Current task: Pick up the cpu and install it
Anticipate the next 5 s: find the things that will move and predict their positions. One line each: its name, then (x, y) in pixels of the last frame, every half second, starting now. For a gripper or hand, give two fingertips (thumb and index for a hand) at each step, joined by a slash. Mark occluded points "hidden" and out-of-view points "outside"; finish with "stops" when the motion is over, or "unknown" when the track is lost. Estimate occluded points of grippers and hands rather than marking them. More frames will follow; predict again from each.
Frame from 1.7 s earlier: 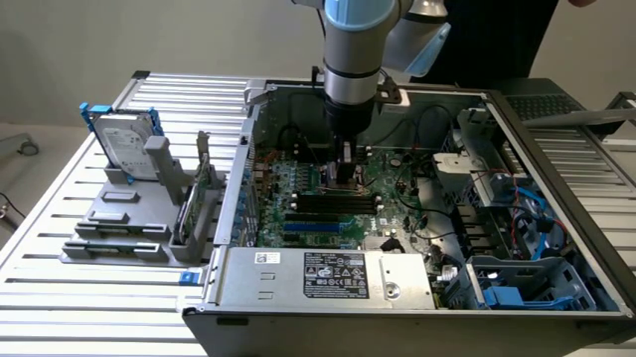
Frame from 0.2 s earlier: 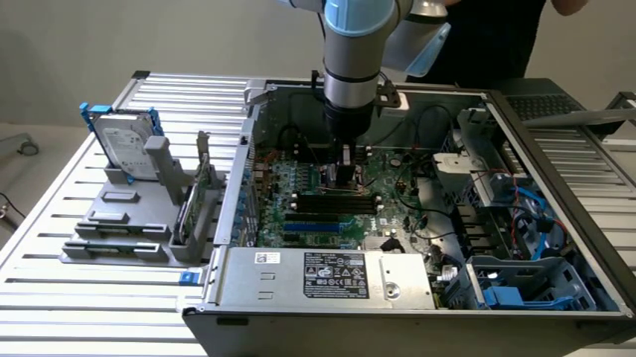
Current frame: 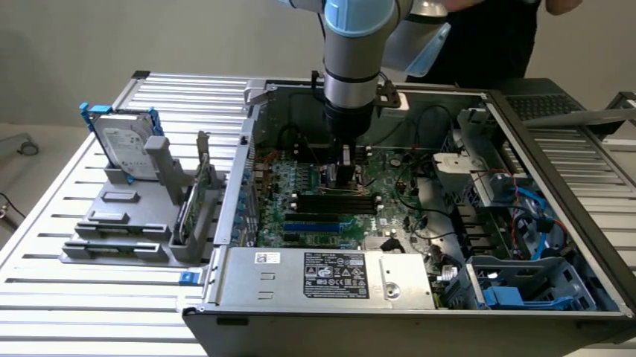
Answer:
hand on the left: outside (526, 54)/(520, 62) (519, 61)/(515, 71) (509, 74)/(508, 84) (508, 74)/(505, 82) (507, 74)/(504, 81) (507, 74)/(503, 82) (508, 74)/(503, 81) (509, 74)/(504, 80) (513, 68)/(509, 75) (530, 53)/(526, 60)
hand on the right: outside (537, 59)/(534, 65) (541, 67)/(541, 73) (548, 80)/(554, 85) (548, 81)/(554, 87) (548, 82)/(553, 87) (548, 82)/(553, 87) (548, 82)/(553, 87) (548, 82)/(553, 86) (548, 77)/(552, 82) (539, 58)/(541, 64)

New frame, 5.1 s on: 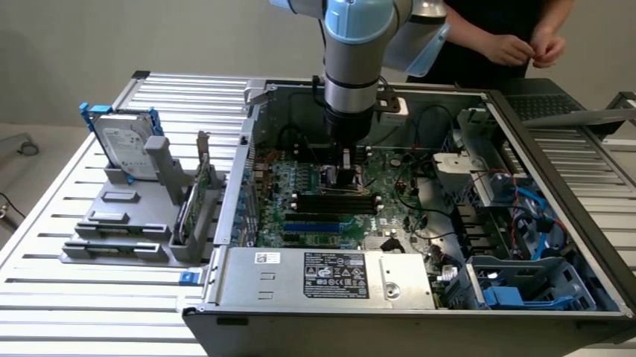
hand on the right: (537, 55)/(538, 60) (532, 53)/(532, 62) (528, 51)/(528, 61) (527, 49)/(525, 59) (526, 46)/(522, 56) (525, 43)/(519, 54) (525, 42)/(519, 53) (526, 43)/(523, 56) (530, 48)/(528, 60) (532, 51)/(530, 61) (532, 53)/(530, 62)

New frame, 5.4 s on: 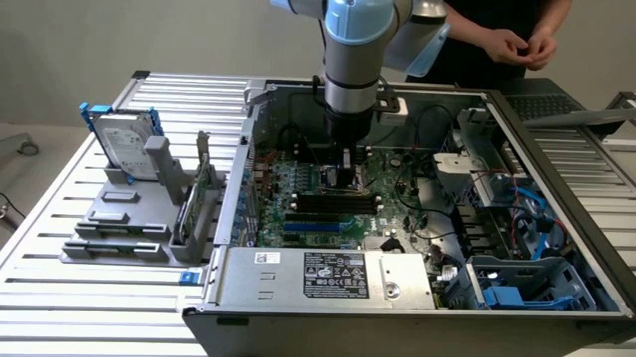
gripper: (342, 188)/(341, 167) (342, 186)/(340, 165) (339, 184)/(338, 163) (335, 180)/(335, 160) (330, 175)/(329, 163) (323, 170)/(323, 167) stops

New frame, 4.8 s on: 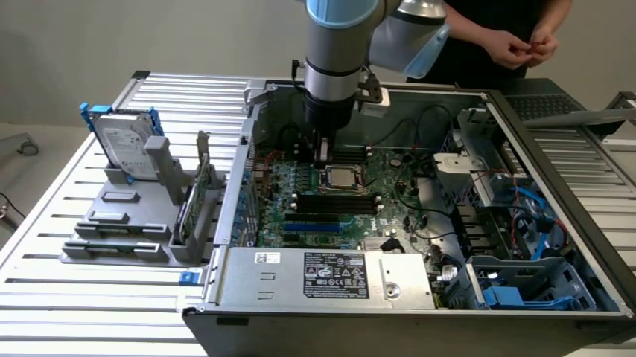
gripper: (320, 167)/(320, 167) (321, 166)/(321, 166) (325, 166)/(325, 166) (328, 166)/(328, 166) (332, 166)/(332, 166) (334, 165)/(334, 165) (336, 164)/(336, 164) (340, 163)/(340, 163) (344, 161)/(344, 161) (348, 159)/(348, 159) (353, 158)/(353, 158)

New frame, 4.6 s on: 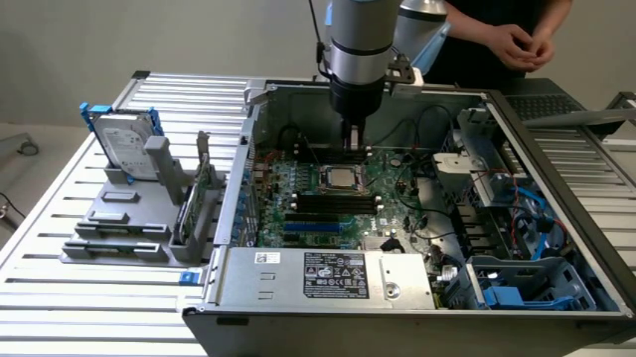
gripper: (349, 159)/(349, 159) (354, 158)/(354, 158) (361, 157)/(361, 157) (368, 157)/(368, 156) (375, 156)/(375, 155) (382, 154)/(382, 154) (389, 153)/(388, 152) (395, 152)/(395, 152) (400, 153)/(400, 153) stops

